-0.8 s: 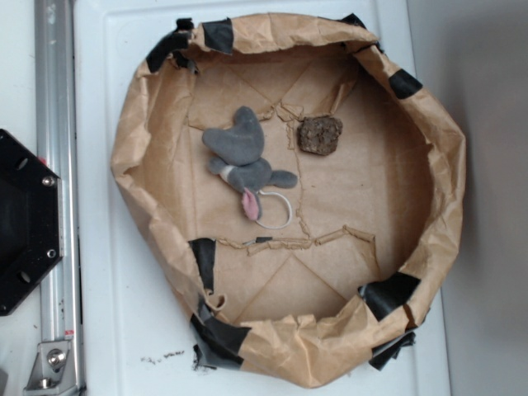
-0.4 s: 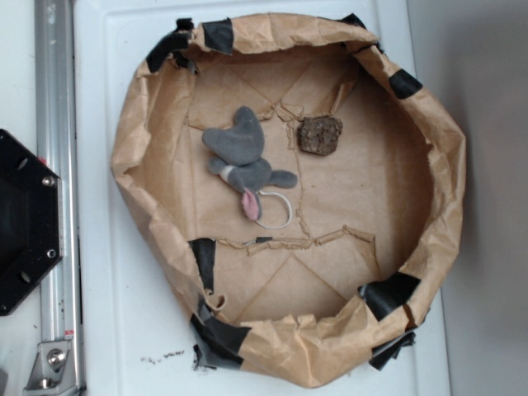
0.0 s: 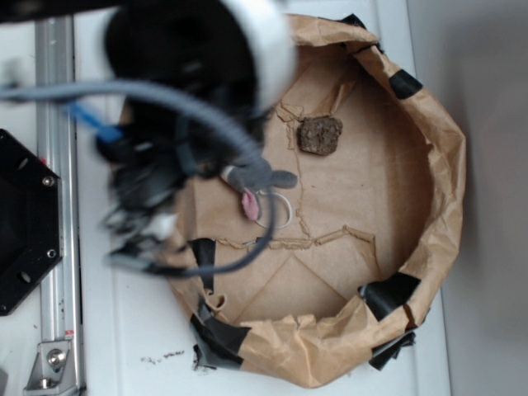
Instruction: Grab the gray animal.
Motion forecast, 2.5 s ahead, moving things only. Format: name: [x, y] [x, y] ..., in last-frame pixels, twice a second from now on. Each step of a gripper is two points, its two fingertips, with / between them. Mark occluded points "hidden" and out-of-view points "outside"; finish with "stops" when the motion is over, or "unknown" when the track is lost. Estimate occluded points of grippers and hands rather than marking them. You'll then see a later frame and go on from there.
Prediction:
robot's right gripper: [161, 107]/[132, 208] [286, 88]/[246, 165] [289, 141]/[243, 192] [260, 161]/[224, 197] [261, 160]/[228, 192] [288, 161]/[256, 204]

